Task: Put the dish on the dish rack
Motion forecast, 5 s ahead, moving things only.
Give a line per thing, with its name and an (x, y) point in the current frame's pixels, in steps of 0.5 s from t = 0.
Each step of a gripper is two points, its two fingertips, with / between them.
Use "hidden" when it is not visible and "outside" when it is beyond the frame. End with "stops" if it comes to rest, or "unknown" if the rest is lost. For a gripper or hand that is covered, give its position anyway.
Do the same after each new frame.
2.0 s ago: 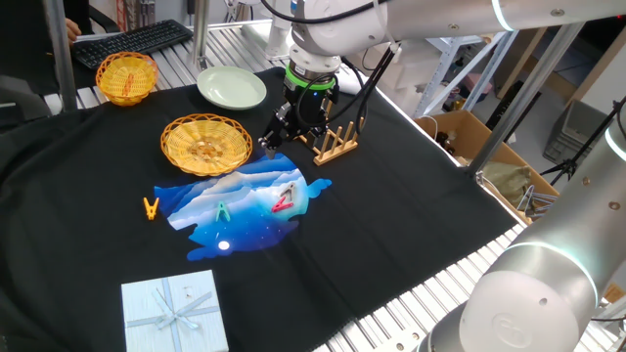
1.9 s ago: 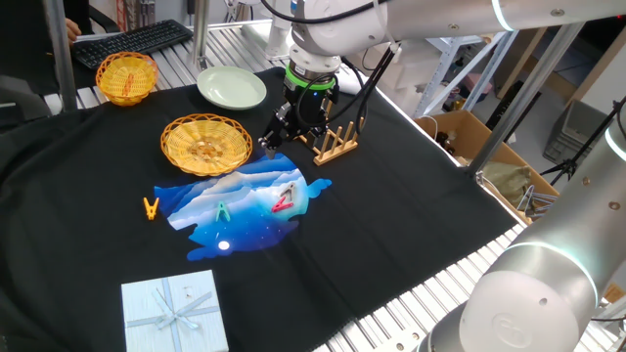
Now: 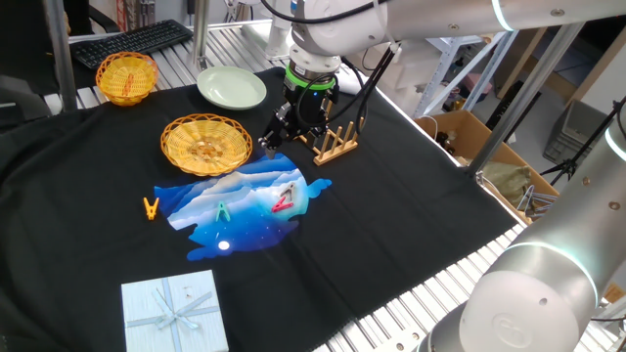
gripper: (270, 157)/(308, 147) (270, 157)/(307, 147) (277, 159)/(299, 154) (286, 158)/(288, 157) stops

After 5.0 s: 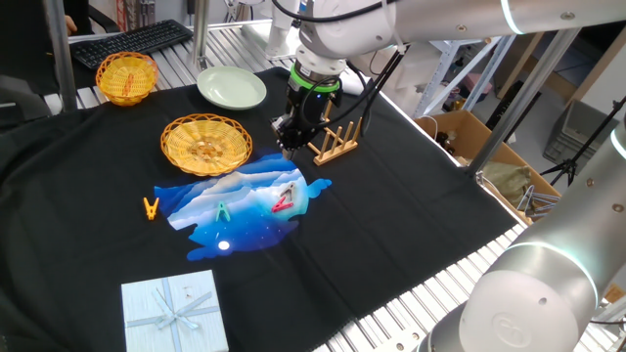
gripper: (287, 158)/(287, 158) (286, 158)/(286, 158) (280, 156)/(280, 156) (272, 155)/(272, 155) (262, 152)/(262, 152) (259, 147)/(259, 147) (256, 141)/(256, 141) (254, 138)/(254, 138) (254, 132)/(254, 132) stops

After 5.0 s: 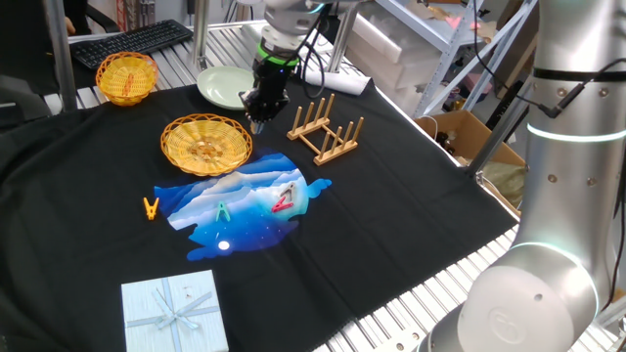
gripper: (254, 132)/(254, 132) (253, 131)/(253, 131) (254, 133)/(254, 133) (253, 133)/(253, 133) (251, 136)/(257, 136) (249, 136)/(258, 136) (245, 135)/(258, 135) (244, 138)/(256, 139) (243, 141)/(255, 142) (241, 142)/(253, 144) (238, 145)/(244, 146)

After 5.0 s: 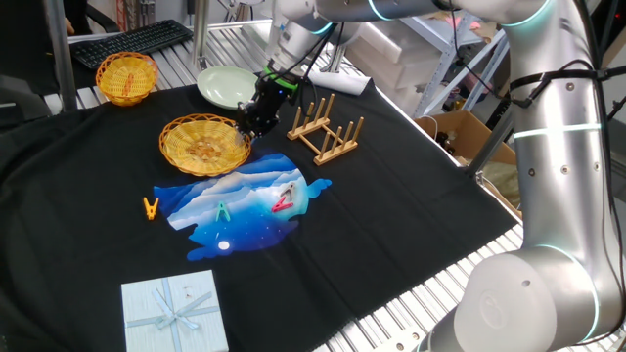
large yellow wicker dish: (205, 145) (205, 145) (204, 144) (202, 144) (203, 141) (205, 137) (209, 133) (217, 125) (224, 119) (232, 115) (237, 108)
gripper: (237, 145)/(243, 147) (231, 148)/(243, 150) (233, 149)/(239, 150) (235, 146)/(237, 147) (236, 139)/(238, 139) (239, 130)/(241, 131) (243, 122)/(245, 123) (249, 115)/(251, 115) (259, 107)/(261, 107) (264, 102)/(266, 102) (268, 92)/(269, 92)

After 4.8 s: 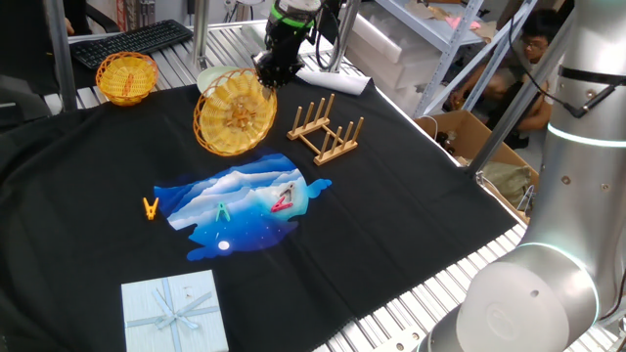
large yellow wicker dish: (235, 111) (242, 104) (251, 96) (252, 92) (253, 92) (252, 91) (254, 92) (264, 88) (280, 82) (295, 81) (311, 81)
gripper: (266, 99)/(268, 99) (273, 87)/(274, 87) (279, 77)/(281, 77) (281, 75)/(282, 75) (281, 76)/(282, 75) (280, 75)/(282, 75) (281, 75)/(283, 75) (292, 71)/(293, 70) (308, 64)/(310, 63) (323, 61)/(325, 61) (334, 58)/(336, 57)

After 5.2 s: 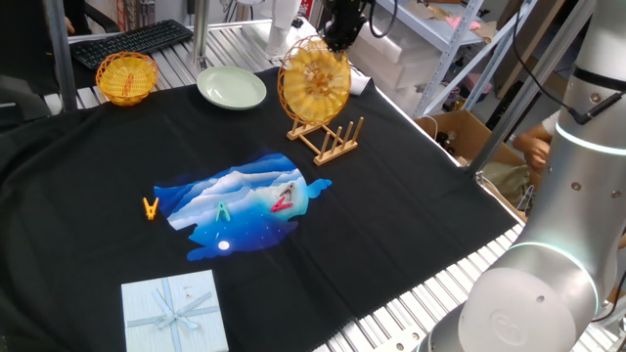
large yellow wicker dish: (314, 81) (320, 79) (326, 77) (330, 76) (333, 78) (334, 78) (332, 82) (329, 88) (326, 93) stops
gripper: (337, 58)/(338, 57) (343, 56)/(344, 55) (348, 54)/(350, 53) (351, 52)/(352, 51) (353, 53)/(355, 52) (354, 53)/(356, 52) (354, 55)/(355, 54) (349, 60)/(350, 59) (345, 69)/(347, 68) stops

